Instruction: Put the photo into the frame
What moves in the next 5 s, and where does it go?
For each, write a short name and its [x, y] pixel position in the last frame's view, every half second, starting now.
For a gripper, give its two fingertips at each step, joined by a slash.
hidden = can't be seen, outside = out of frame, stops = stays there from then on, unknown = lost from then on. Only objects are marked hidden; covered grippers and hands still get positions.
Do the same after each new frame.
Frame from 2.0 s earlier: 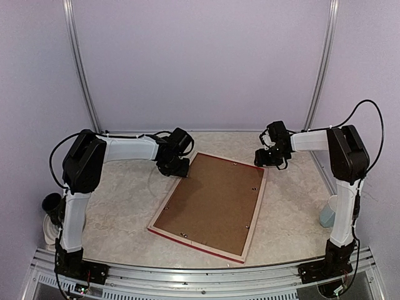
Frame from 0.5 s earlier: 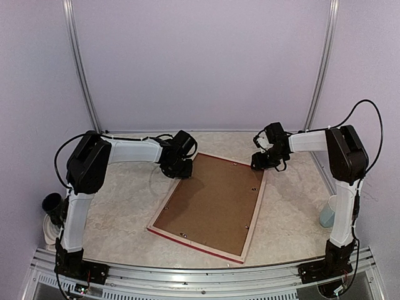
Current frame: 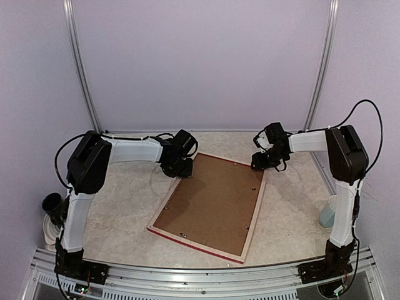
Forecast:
robot's left gripper: [181, 174]/[186, 174] [177, 173]/[186, 173] [170, 170]/[182, 170] [156, 184]/[178, 182] [162, 192]/[183, 189] [169, 195]/[190, 192] [171, 200]/[193, 199] [156, 181]/[178, 177] [157, 188]/[177, 188] stops
robot's right gripper: [252, 167]/[262, 166] [251, 167]/[262, 166] [256, 154]/[267, 154] [260, 178]/[272, 179] [255, 187]/[268, 189] [249, 185]/[261, 187] [245, 175]/[257, 176] [244, 171]/[257, 172] [249, 171]/[260, 173] [249, 174]/[260, 175] [247, 175]/[259, 176]

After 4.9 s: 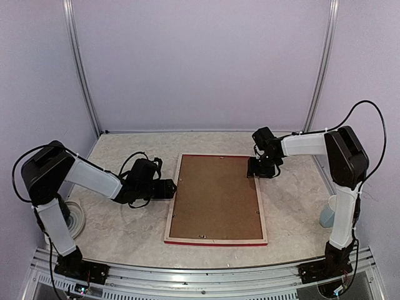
robot's left gripper: [159, 189]/[176, 189] [162, 187]/[179, 186] [166, 186]/[179, 185] [166, 186]/[179, 185] [166, 186]/[179, 185] [166, 186]/[179, 185] [166, 186]/[179, 185] [167, 186]/[180, 185] [168, 185]/[180, 185] [174, 185]/[178, 185] [173, 184]/[176, 184]

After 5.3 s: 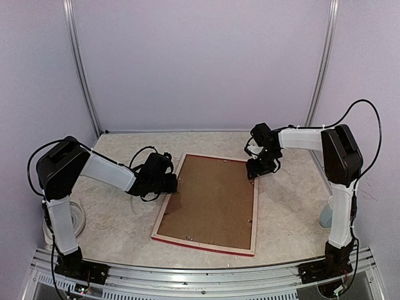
robot's right gripper: [249, 178]/[259, 175] [250, 184]/[259, 181] [252, 187]/[260, 183] [254, 186]/[260, 183] [251, 185]/[263, 176] [252, 183]/[262, 174] [252, 183]/[262, 176] [254, 186]/[262, 179] [256, 183]/[263, 179] [253, 184]/[262, 178] [250, 182]/[262, 178]

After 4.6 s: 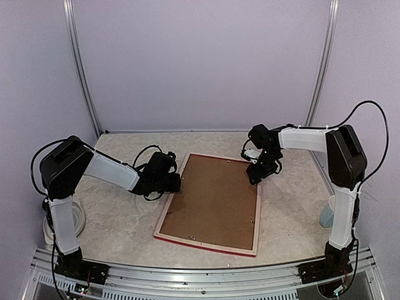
robot's left gripper: [176, 183]/[179, 184] [174, 186]/[179, 186] [172, 186]/[179, 187] [166, 188]/[181, 188] [157, 190]/[178, 189] [150, 202]/[172, 200] [150, 227]/[171, 223] [150, 244]/[173, 242] [152, 245]/[176, 243] [153, 239]/[177, 236] [152, 232]/[175, 229]
robot's right gripper: [251, 183]/[261, 177] [252, 185]/[263, 181] [254, 191]/[266, 189] [252, 196]/[263, 194] [246, 184]/[267, 182] [259, 159]/[278, 161] [259, 157]/[276, 160] [257, 152]/[273, 156] [253, 155]/[268, 160] [250, 161]/[262, 165] [252, 165]/[265, 169]

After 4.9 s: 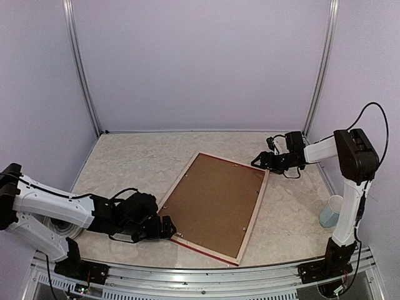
wooden picture frame with brown backing: [213, 204] [212, 204] [212, 204] [210, 204] [206, 204] [204, 203] stops
robot's left gripper: [152, 233]/[175, 230] [149, 226]/[172, 222] [145, 217]/[168, 212] [145, 207]/[167, 202] [144, 198]/[165, 192] [145, 188]/[166, 182] [150, 180]/[171, 174] [141, 177]/[162, 169] [142, 190]/[161, 185] [146, 192]/[159, 190] [148, 192]/[160, 189]
robot's right gripper: [252, 164]/[264, 169] [256, 173]/[271, 176] [258, 181]/[274, 184] [258, 187]/[274, 188] [254, 197]/[270, 197] [251, 208]/[269, 207] [251, 213]/[269, 210] [249, 192]/[270, 187] [255, 189]/[274, 186] [257, 191]/[274, 189] [257, 194]/[273, 192]

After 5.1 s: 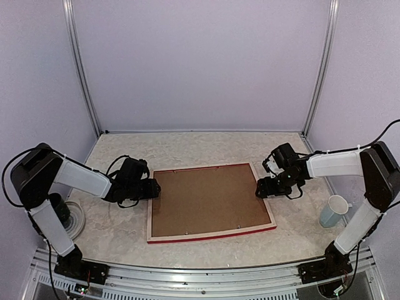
robot's left gripper: [148, 191]/[160, 189] [148, 191]/[158, 190] [150, 190]/[154, 190] [151, 190]/[155, 190] [153, 189]/[160, 188] [152, 190]/[160, 190] [151, 191]/[160, 191] [150, 191]/[157, 191] [149, 190]/[155, 190] [149, 190]/[153, 189] [140, 178]/[153, 175]
robot's right gripper: [256, 194]/[273, 192] [255, 194]/[271, 192] [254, 195]/[270, 193] [253, 197]/[268, 195] [251, 195]/[266, 194] stops

